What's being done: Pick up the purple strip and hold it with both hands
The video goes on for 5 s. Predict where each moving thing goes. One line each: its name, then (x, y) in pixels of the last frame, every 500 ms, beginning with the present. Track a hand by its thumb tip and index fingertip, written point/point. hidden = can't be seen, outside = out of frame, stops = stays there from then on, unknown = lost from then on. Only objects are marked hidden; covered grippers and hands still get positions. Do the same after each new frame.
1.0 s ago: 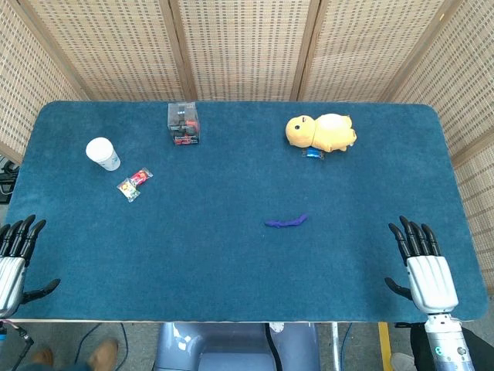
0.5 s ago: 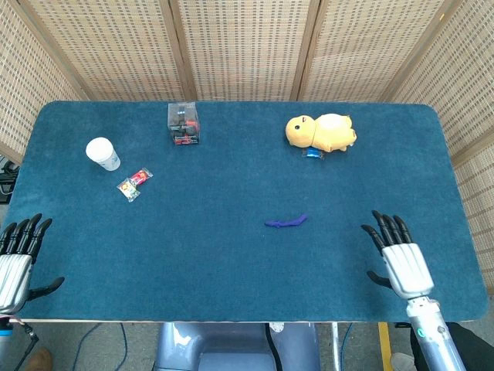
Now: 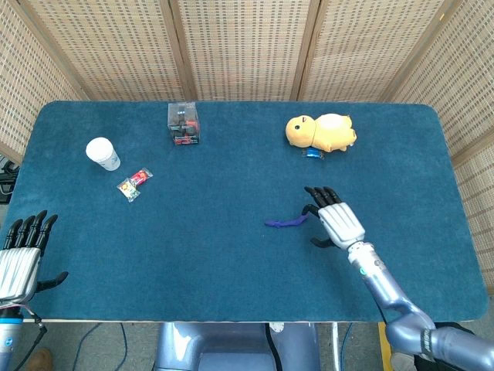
purple strip: (286, 223) (286, 223) (286, 223) (285, 221) (285, 221) (284, 221) (282, 221) (277, 218) (271, 213) (261, 207) (243, 202)
left robot hand: (67, 273)/(56, 216) (66, 270)/(54, 213) (66, 271)/(56, 213) (66, 271)/(55, 214) (67, 271)/(56, 214) (67, 271)/(57, 214) (68, 271)/(58, 215) (70, 271)/(60, 214) (80, 264)/(74, 207) (120, 240)/(127, 189) (181, 220)/(189, 187)
right robot hand: (311, 240)/(303, 214) (298, 230)/(290, 212) (298, 227)/(294, 216) (295, 225)/(292, 216) (296, 225)/(293, 216) (295, 223)/(292, 216) (293, 221)/(290, 215) (287, 216)/(284, 211) (282, 212)/(278, 207) (271, 207)/(268, 202) (254, 202)/(251, 197)

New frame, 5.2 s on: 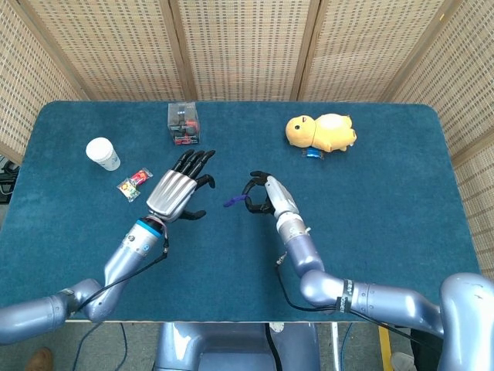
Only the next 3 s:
left robot hand: (205, 213)/(213, 186) (223, 209)/(226, 192) (228, 212)/(230, 200) (228, 213)/(230, 202) (227, 210)/(228, 202) (224, 208)/(225, 202) (221, 204)/(222, 197)

